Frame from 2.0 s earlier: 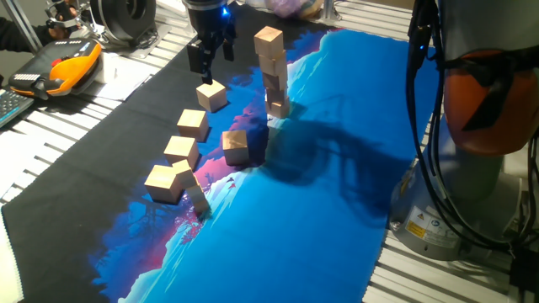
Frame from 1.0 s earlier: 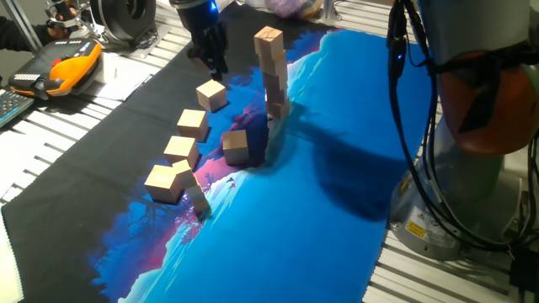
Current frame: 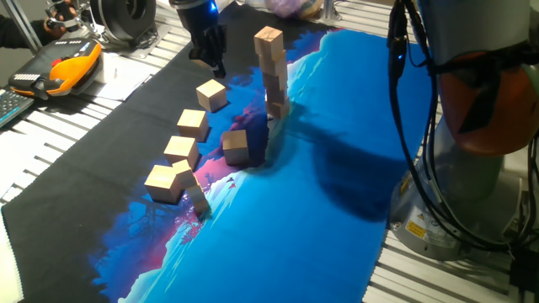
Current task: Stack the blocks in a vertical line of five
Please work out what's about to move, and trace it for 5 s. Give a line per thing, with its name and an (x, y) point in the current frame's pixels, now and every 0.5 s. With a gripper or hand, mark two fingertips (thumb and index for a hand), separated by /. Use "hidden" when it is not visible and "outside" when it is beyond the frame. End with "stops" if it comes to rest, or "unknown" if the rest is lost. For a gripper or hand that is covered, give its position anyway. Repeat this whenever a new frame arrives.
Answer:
hand: (63, 12)/(70, 8) (40, 16)/(45, 11) outside outside outside (40, 5)/(48, 2) (39, 5)/(47, 2) (37, 4)/(43, 2) (38, 5)/(45, 2) (40, 8)/(47, 3) (42, 10)/(50, 5)
gripper: (221, 75)/(221, 75) (221, 75)/(221, 75) (220, 75)/(220, 75) (216, 77)/(219, 75) (215, 79)/(216, 78) (215, 79)/(215, 79) (214, 79)/(215, 78) (203, 76)/(212, 69) (191, 77)/(209, 64) (192, 82)/(211, 69) (198, 91)/(215, 78)

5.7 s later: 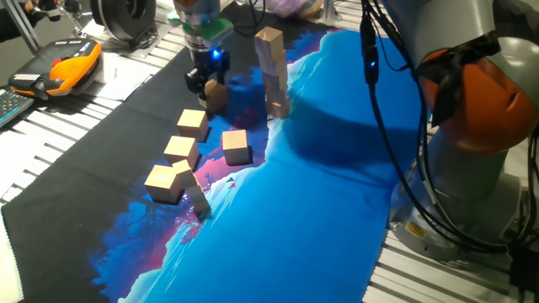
wooden cube: (213, 96) (210, 92) (208, 90) (211, 84) (209, 75) (208, 69) (211, 78) (219, 109) (227, 120) (228, 123) (230, 126)
hand: (45, 13)/(53, 8) (41, 12)/(49, 7) (33, 5)/(40, 2) outside outside outside outside (32, 10)/(40, 5) (38, 14)/(45, 8) stops
gripper: (203, 97)/(220, 84) (202, 93)/(215, 81) (200, 90)/(215, 78) (203, 83)/(218, 72) (200, 68)/(216, 56) (201, 68)/(215, 56) (203, 75)/(217, 62) (212, 108)/(226, 92) (221, 119)/(234, 105) (221, 124)/(234, 108) (222, 126)/(236, 111)

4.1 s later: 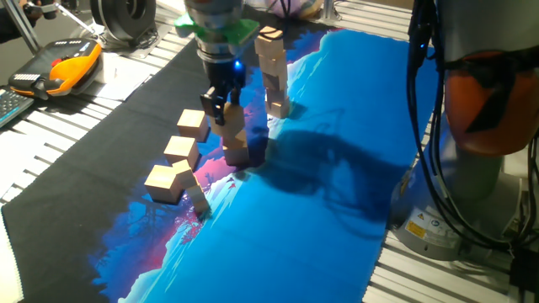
gripper: (221, 122)/(234, 107) (221, 124)/(234, 109) (223, 127)/(237, 113) (221, 127)/(240, 115) (221, 128)/(239, 115) (220, 131)/(235, 116) (221, 132)/(234, 116) (221, 129)/(237, 116) (220, 128)/(239, 116) stops

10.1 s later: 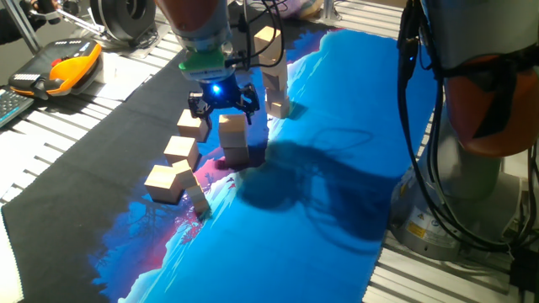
hand: (41, 19)/(49, 13) (38, 15)/(46, 9) (36, 11)/(43, 6) (34, 9)/(41, 4) (32, 7)/(40, 3) (32, 7)/(40, 3) (32, 7)/(40, 3) (34, 10)/(41, 5) (36, 12)/(43, 7) stops
gripper: (213, 126)/(248, 122) (205, 118)/(242, 113) (193, 103)/(229, 97) (180, 99)/(215, 94) (178, 100)/(213, 96) (177, 100)/(213, 96) (171, 105)/(205, 102) (169, 114)/(203, 112) (172, 118)/(205, 117) (173, 122)/(205, 121) (178, 124)/(203, 124)

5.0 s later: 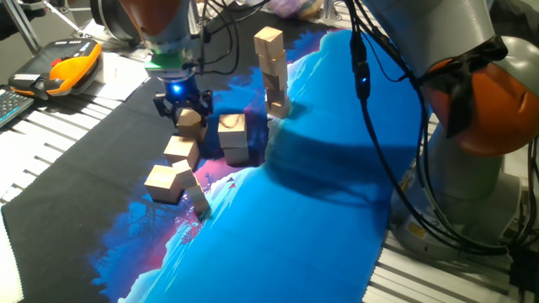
wooden cube: (191, 125) (192, 124) (191, 123) (195, 116) (199, 107) (201, 100) (203, 94) (206, 90) (212, 88) (214, 89) (216, 91)
gripper: (178, 124)/(203, 124) (180, 124)/(202, 122) (180, 124)/(202, 122) (180, 125)/(202, 121) (187, 115)/(210, 112) (188, 98)/(211, 95) (187, 96)/(211, 94) (193, 90)/(217, 86) (201, 88)/(226, 84) (205, 95)/(230, 90) (205, 93)/(229, 88)

